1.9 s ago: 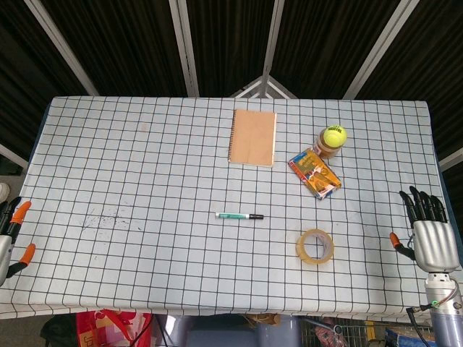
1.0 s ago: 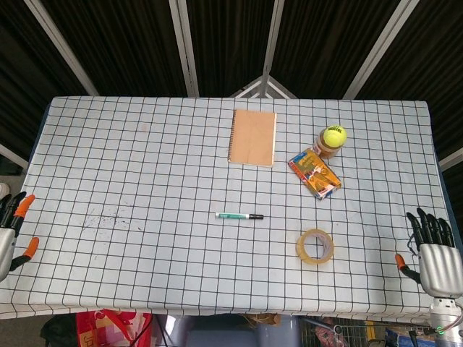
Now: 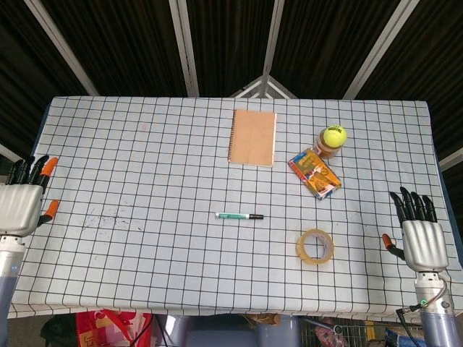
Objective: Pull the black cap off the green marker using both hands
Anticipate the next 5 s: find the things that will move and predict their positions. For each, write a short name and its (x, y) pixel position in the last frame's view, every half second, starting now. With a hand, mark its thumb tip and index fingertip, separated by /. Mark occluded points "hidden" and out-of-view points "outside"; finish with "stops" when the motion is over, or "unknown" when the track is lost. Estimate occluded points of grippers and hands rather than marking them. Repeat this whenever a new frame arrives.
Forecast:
left robot hand: (56, 201)/(56, 158) (118, 171)/(121, 136) (179, 181)/(187, 151) (203, 192)/(212, 163) (228, 209)/(238, 185) (231, 218)/(238, 202) (231, 220)/(237, 207) (232, 220)/(237, 210) (233, 221)/(237, 214) (231, 220)/(234, 214) (230, 220)/(233, 213)
right robot hand: (384, 235)/(391, 192) (381, 230)/(385, 187) (378, 230)/(381, 188) (379, 230)/(383, 189) (379, 228)/(382, 187) (381, 231)/(385, 190) (381, 233)/(384, 192) stops

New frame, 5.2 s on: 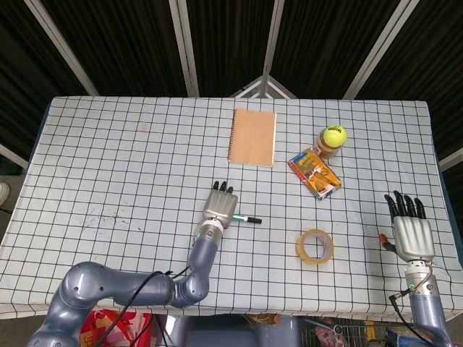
green and white marker: (234, 217) (234, 210) (241, 200) (247, 193) (252, 194) stops
black marker cap: (255, 220) (257, 213) (265, 202) (273, 196) (278, 196) stops
left robot hand: (229, 220)/(232, 213) (231, 213)/(233, 206) (237, 202)/(239, 196) (243, 196)/(245, 190) (248, 196)/(250, 189) stops
right robot hand: (381, 235)/(386, 196) (376, 231)/(379, 192) (345, 219)/(347, 182) (296, 216)/(295, 188) (271, 212)/(271, 188) (271, 206)/(272, 187) (279, 205)/(281, 188) (280, 204)/(283, 193) (279, 204)/(282, 192) stops

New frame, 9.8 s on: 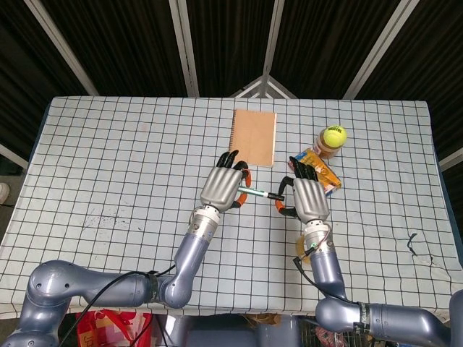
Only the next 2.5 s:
green and white marker: (250, 191) (250, 191) (237, 193) (221, 197) (220, 201) (220, 203)
black marker cap: (276, 197) (285, 197) (294, 201) (298, 204) (289, 196) (284, 192)
left robot hand: (245, 193)/(248, 187) (242, 194)/(245, 187) (229, 196)/(231, 188) (210, 199)/(213, 189) (189, 196)/(193, 170) (176, 195)/(182, 158)
right robot hand: (277, 200)/(279, 194) (286, 201)/(289, 194) (295, 205)/(298, 198) (300, 208)/(304, 199) (307, 210)/(318, 179) (311, 211)/(326, 168)

